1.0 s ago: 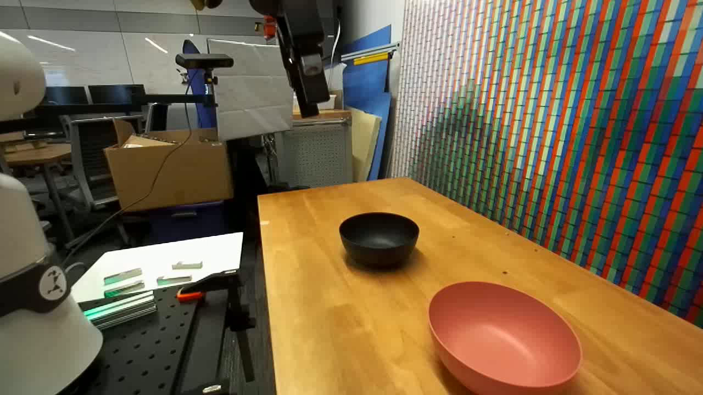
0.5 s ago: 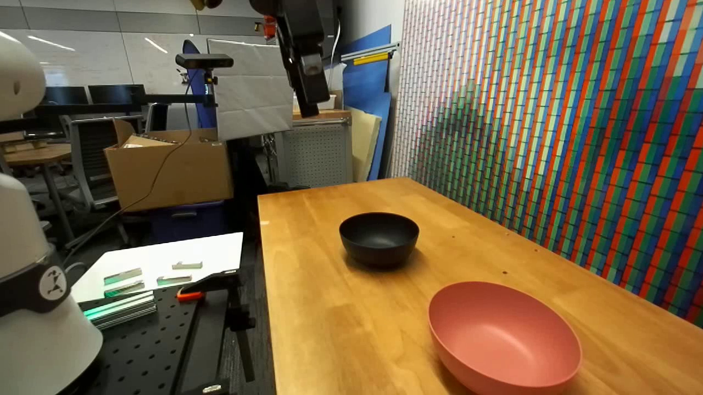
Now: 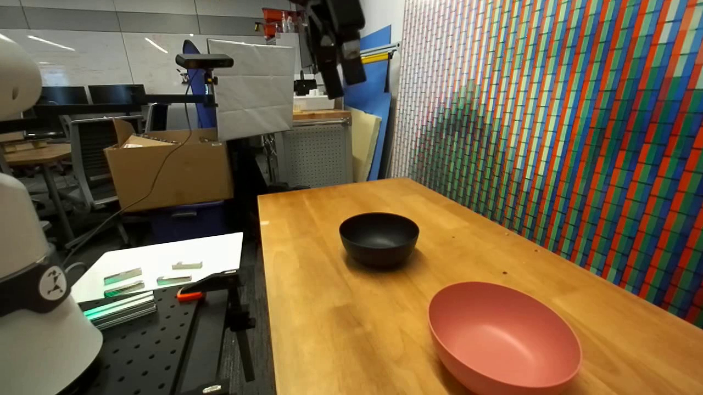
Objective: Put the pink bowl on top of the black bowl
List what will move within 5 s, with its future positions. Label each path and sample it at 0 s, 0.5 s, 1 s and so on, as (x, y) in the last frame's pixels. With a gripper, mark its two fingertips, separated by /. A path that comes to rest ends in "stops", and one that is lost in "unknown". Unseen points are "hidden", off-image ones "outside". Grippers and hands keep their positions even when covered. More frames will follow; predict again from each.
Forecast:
pink bowl: (504, 339) (504, 339) (504, 339) (504, 339) (504, 339) (504, 335) (504, 314) (503, 294) (467, 217) (406, 193) (378, 200)
gripper: (358, 83)/(338, 98) (446, 95)/(410, 99) (452, 193)/(418, 175) (477, 251)/(440, 226) (485, 306)/(447, 275) (471, 324)/(443, 296) (459, 314)/(451, 306) (462, 281)/(460, 279) (432, 200)/(430, 199) (371, 183)/(369, 183) (350, 192)/(347, 192)

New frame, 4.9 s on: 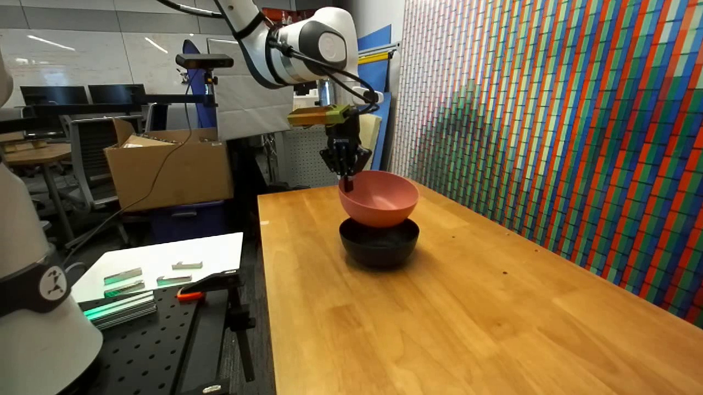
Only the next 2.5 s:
pink bowl: (378, 199) (381, 213) (384, 226) (381, 232) stops
gripper: (350, 191)/(347, 191) (357, 196)/(354, 196) (358, 197)/(349, 197) (365, 193)/(338, 193) (374, 169)/(344, 161) (406, 121)/(373, 117)

